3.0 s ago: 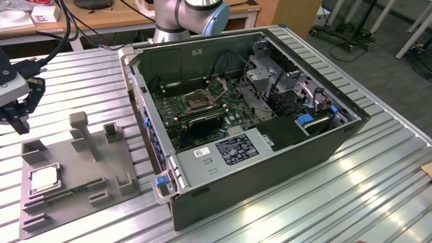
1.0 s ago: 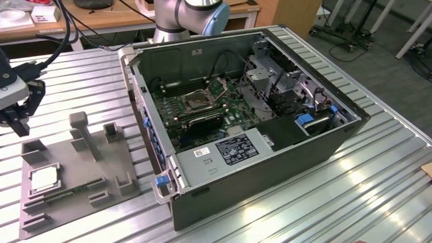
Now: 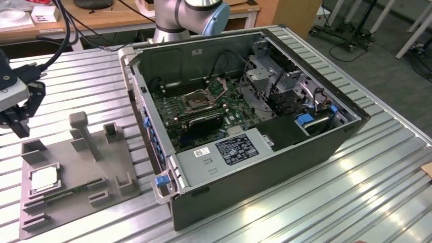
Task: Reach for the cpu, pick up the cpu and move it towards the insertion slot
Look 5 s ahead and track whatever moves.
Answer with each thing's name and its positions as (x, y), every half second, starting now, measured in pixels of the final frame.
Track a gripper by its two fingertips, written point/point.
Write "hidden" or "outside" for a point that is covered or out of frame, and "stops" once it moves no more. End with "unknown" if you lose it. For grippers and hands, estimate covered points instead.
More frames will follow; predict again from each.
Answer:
black two-finger gripper: (22, 137)/(27, 135) (22, 137)/(27, 135) (22, 138)/(28, 136) (23, 139)/(28, 137) (23, 140)/(29, 138) (24, 141)/(29, 139) (24, 142)/(30, 140) (25, 142)/(30, 140) (25, 143)/(31, 141) stops

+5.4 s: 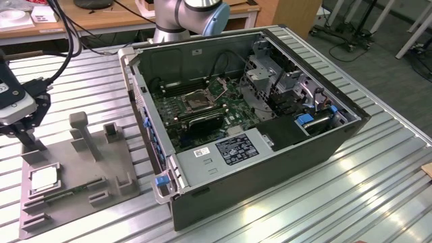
black two-finger gripper: (28, 147)/(33, 145) (29, 148)/(34, 146) (29, 150)/(34, 148) (29, 151)/(34, 149) (29, 152)/(34, 150) (29, 153)/(33, 151) (29, 154)/(33, 152) (28, 154)/(33, 152) (29, 156)/(34, 154) stops

